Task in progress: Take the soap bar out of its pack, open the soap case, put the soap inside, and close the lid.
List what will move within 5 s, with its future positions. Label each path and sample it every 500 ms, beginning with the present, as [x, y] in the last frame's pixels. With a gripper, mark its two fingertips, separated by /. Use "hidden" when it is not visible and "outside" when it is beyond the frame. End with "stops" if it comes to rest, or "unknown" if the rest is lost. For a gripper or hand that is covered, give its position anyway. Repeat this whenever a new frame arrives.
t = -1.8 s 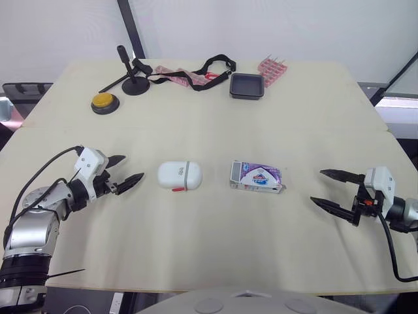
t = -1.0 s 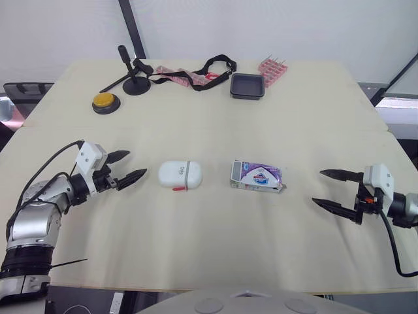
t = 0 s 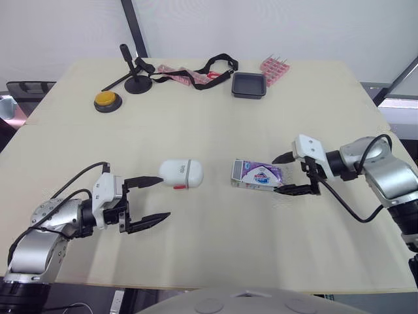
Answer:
purple and white soap carton: [257, 175] [257, 175] [257, 175] [258, 175] [258, 175] [258, 175] [256, 174] [260, 169] [273, 166] [291, 163] [320, 145]
green soap bar: hidden hidden hidden hidden hidden hidden [246, 176] [250, 172] [253, 171] [253, 173] [253, 176]
right gripper: [272, 163]/[273, 190] [271, 163]/[271, 190] [271, 164]/[269, 189] [273, 163]/[270, 187] [273, 163]/[270, 189] [271, 163]/[270, 189] [271, 165]/[270, 184] [277, 161]/[276, 176] [291, 158]/[291, 172] [313, 154]/[310, 168] [343, 139]/[333, 155]

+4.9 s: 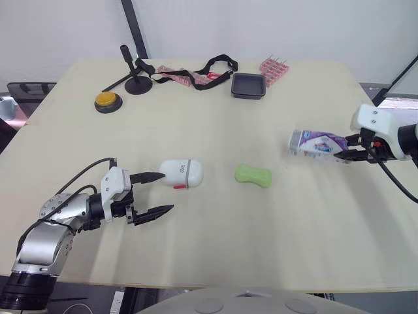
purple and white soap carton: [318, 145] [326, 143] [334, 141] [342, 139] stops
left gripper: [166, 175]/[174, 205] [168, 177]/[175, 209] [170, 179]/[177, 212] [172, 181]/[178, 216] [173, 176]/[179, 209] [174, 168]/[178, 200] [175, 160]/[176, 190] [177, 156]/[175, 184] [181, 160]/[179, 188] [181, 161]/[179, 187] [183, 159]/[182, 185]
right gripper: [342, 139]/[333, 155] [346, 139]/[335, 154] [350, 139]/[337, 152] [354, 139]/[338, 150] [316, 130]/[301, 150] [294, 137]/[283, 164] [283, 157]/[277, 186] [274, 172]/[272, 205] stops

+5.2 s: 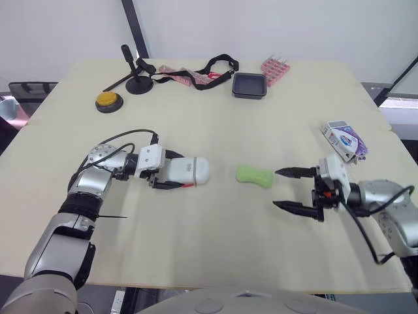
white soap case body with red tab: [182, 171] [205, 159] [211, 159] [210, 158] [212, 159] [212, 159] [210, 159] [208, 158] [206, 157] [203, 161] [203, 164]
white soap case lid: [202, 170] [228, 158] [235, 158] [235, 157] [243, 162] [269, 162] [304, 160] [308, 164] [313, 167] [317, 170] [314, 168]
grey ribbed soap tray: hidden hidden hidden hidden hidden [219, 159] [217, 159] [214, 158] [212, 157] [208, 161] [209, 165]
left gripper: [185, 158]/[184, 184] [210, 144]/[210, 175] [215, 142]/[216, 174] [213, 141]/[215, 172] [214, 142]/[217, 173] [213, 143]/[216, 174] [211, 143]/[214, 174] [209, 144]/[213, 173] [206, 144]/[211, 172] [203, 149]/[207, 176] [206, 151]/[204, 176]
right gripper: [275, 172]/[272, 202] [252, 154]/[243, 168] [240, 155]/[228, 159] [240, 156]/[233, 157] [247, 160]/[240, 161] [273, 161]/[266, 162] [305, 154]/[299, 159] [307, 143]/[299, 156] [308, 133]/[299, 152] [295, 146]/[288, 174] [288, 178]/[283, 211]

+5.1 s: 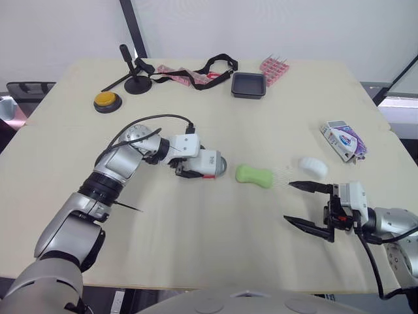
white soap case body with red tab: [203, 164] [207, 166] [199, 165] [180, 163] [176, 163] [175, 163] [174, 165] stops
grey ribbed soap tray: [209, 165] [215, 168] [217, 169] [217, 169] [217, 169] [217, 169] [216, 170] stops
left gripper: [206, 151]/[204, 175] [210, 153]/[206, 178] [203, 152]/[198, 177] [184, 150]/[178, 175] [181, 149]/[174, 177] [179, 137]/[174, 165] [185, 162]/[191, 193] [180, 187]/[188, 221] [181, 193]/[189, 227] [184, 189]/[193, 223] [187, 188]/[195, 222]
right gripper: [288, 183]/[283, 217] [286, 186]/[280, 218] [287, 186]/[280, 217] [284, 184]/[279, 215] [283, 183]/[278, 214] [284, 182]/[279, 213] [271, 167]/[265, 198] [255, 159]/[250, 187] [253, 163]/[248, 190] [251, 163]/[245, 190] [249, 166]/[244, 181]

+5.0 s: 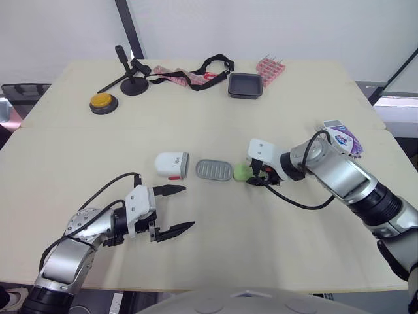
green soap bar: [251, 174] [227, 165] [214, 163] [213, 166] stops
left gripper: [187, 188]/[195, 222] [183, 187]/[193, 220] [181, 187]/[192, 219] [180, 187]/[191, 218] [180, 185]/[192, 216] [177, 168]/[189, 199] [175, 151]/[182, 182] [166, 151]/[166, 178] [174, 154]/[171, 180] [175, 154]/[173, 180] [176, 158]/[174, 184]
right gripper: [251, 166]/[246, 181] [226, 157]/[222, 172] [214, 156]/[210, 171] [213, 157]/[209, 174] [212, 152]/[208, 173] [232, 164]/[227, 192] [248, 172]/[242, 204] [249, 174]/[243, 206] [250, 175]/[245, 207] [250, 175]/[244, 207] [239, 167]/[233, 197]

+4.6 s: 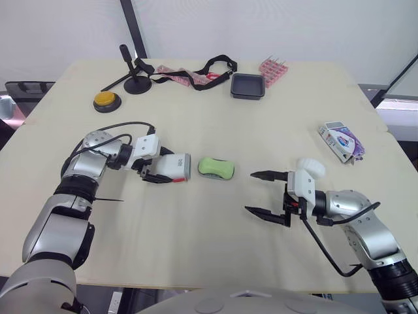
green soap bar: [216, 167] [216, 167] [216, 167] [216, 167] [215, 168] [219, 170] [228, 174] [228, 174] [226, 174] [225, 174] [218, 173]
white soap case body with red tab: [173, 167] [174, 173] [176, 178] [177, 179] [177, 180] [181, 178] [189, 174] [193, 174] [199, 174] [206, 175] [206, 174]
grey ribbed soap tray: [216, 170] [216, 170] [216, 170] [216, 170] [215, 171] [218, 173] [227, 176] [227, 176] [226, 176] [225, 175] [219, 175]
left gripper: [175, 154]/[174, 180] [176, 159]/[174, 186] [177, 164]/[175, 192] [178, 165]/[177, 193] [178, 166]/[177, 193] [181, 165]/[181, 192] [189, 160]/[189, 188] [194, 161]/[194, 189] [200, 161]/[201, 189] [206, 162]/[207, 189] [208, 161]/[208, 188]
right gripper: [250, 175]/[244, 207] [234, 164]/[229, 194] [219, 154]/[214, 181] [214, 155]/[209, 181] [214, 159]/[209, 180] [217, 162]/[213, 181] [226, 164]/[224, 185] [226, 164]/[224, 186] [225, 164]/[223, 187] [223, 164]/[222, 188] [233, 162]/[231, 184]

